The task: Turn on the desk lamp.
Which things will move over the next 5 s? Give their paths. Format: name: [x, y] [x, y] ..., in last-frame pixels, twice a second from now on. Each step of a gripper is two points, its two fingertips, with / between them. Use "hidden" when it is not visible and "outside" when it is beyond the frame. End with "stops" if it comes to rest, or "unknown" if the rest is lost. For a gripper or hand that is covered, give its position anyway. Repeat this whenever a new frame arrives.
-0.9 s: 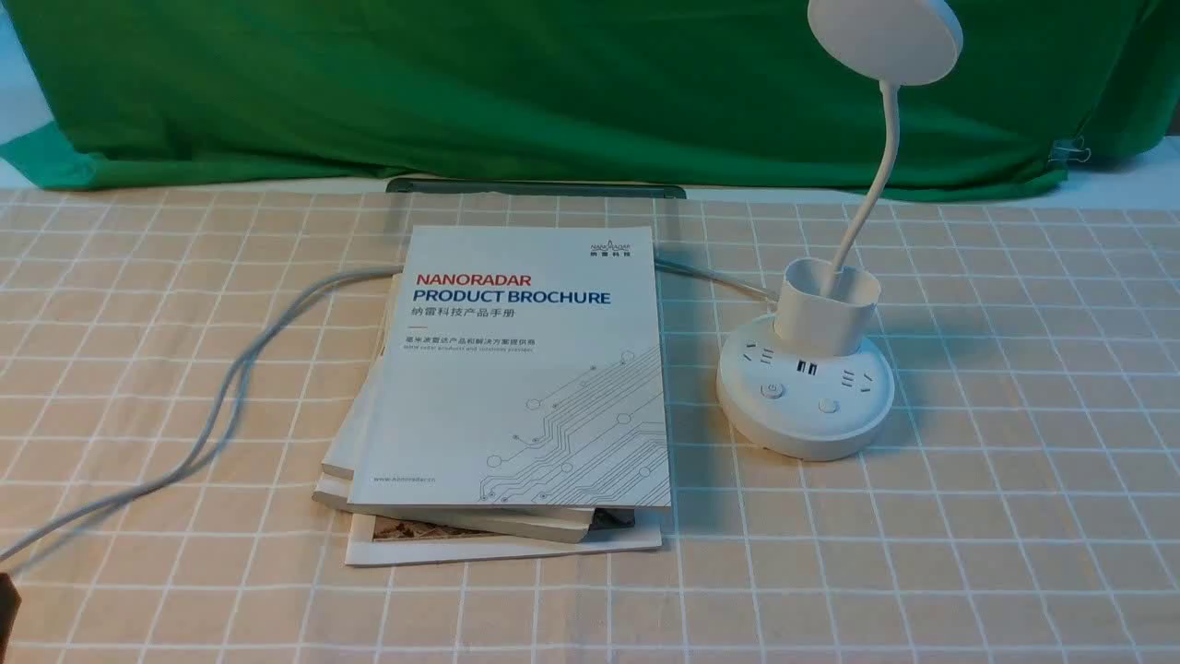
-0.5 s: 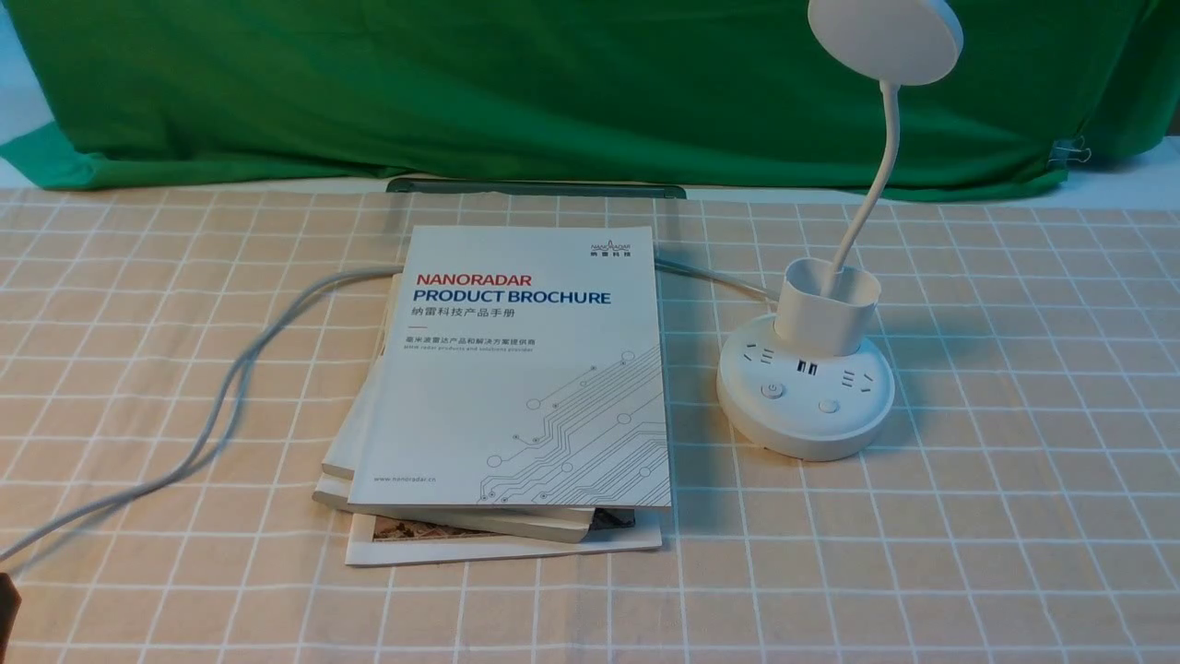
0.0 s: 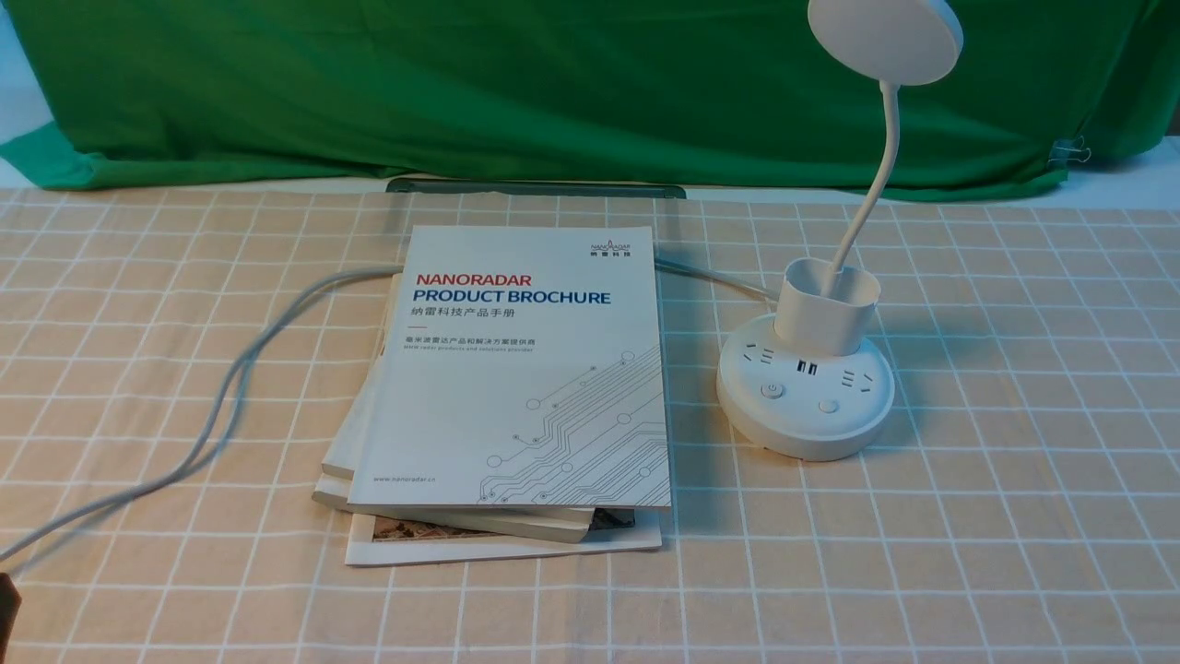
robot's right gripper: outside outside outside outside [1146, 345]/[1151, 343] [917, 395]/[921, 393] [851, 389]/[855, 387] [838, 396]/[841, 395] [826, 396]/[829, 394] [823, 405]/[826, 403] [886, 349]/[890, 347]

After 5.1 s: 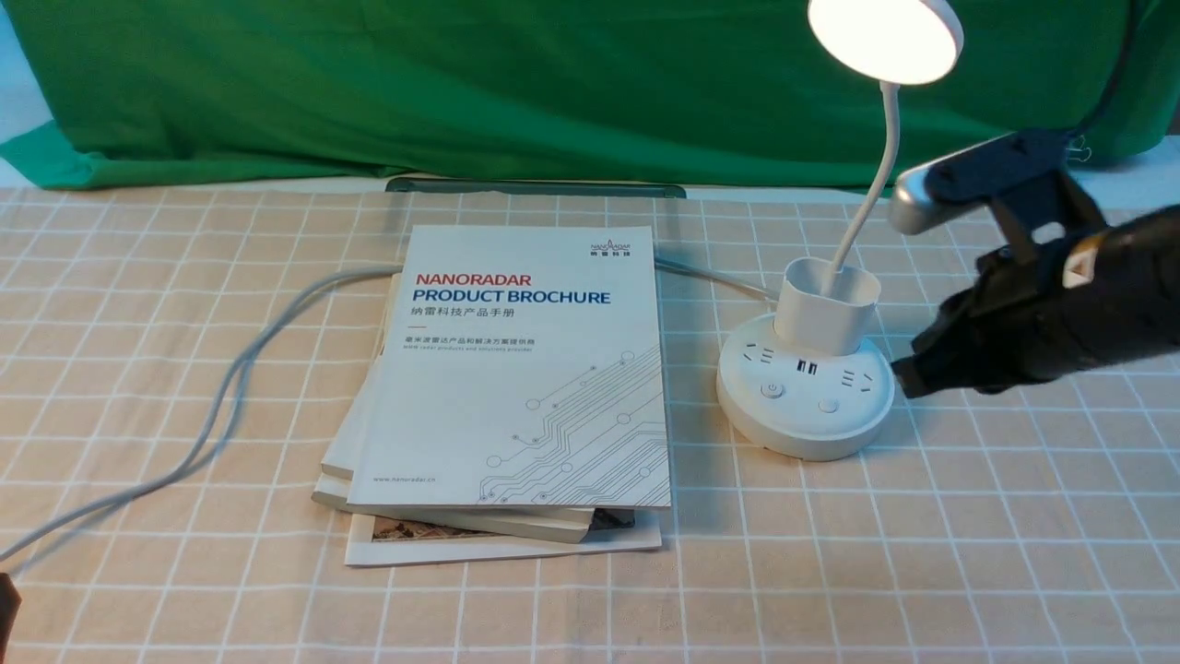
robot's right gripper: [929, 355]/[933, 354] outside outside outside outside outside stops

